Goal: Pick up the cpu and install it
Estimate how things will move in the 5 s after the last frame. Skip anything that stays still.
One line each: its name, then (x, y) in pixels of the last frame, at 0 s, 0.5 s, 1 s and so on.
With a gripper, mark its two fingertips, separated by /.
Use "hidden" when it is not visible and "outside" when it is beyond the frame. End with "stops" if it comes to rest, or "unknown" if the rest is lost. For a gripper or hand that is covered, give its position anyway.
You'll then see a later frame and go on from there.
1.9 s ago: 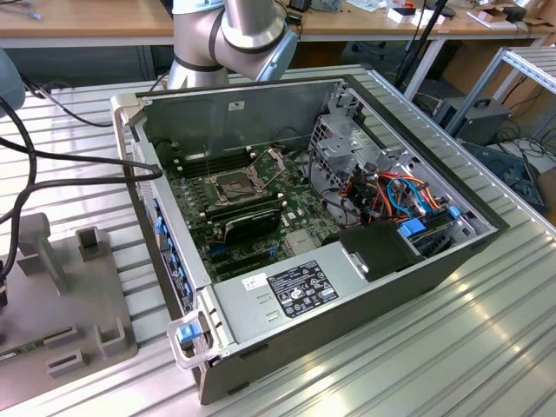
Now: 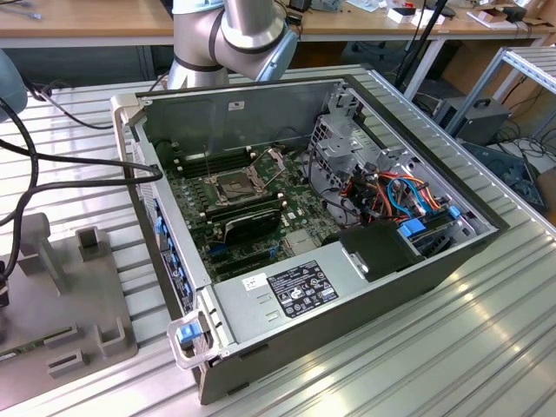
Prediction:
gripper: outside (0, 318)/outside outside outside outside outside outside outside outside outside outside

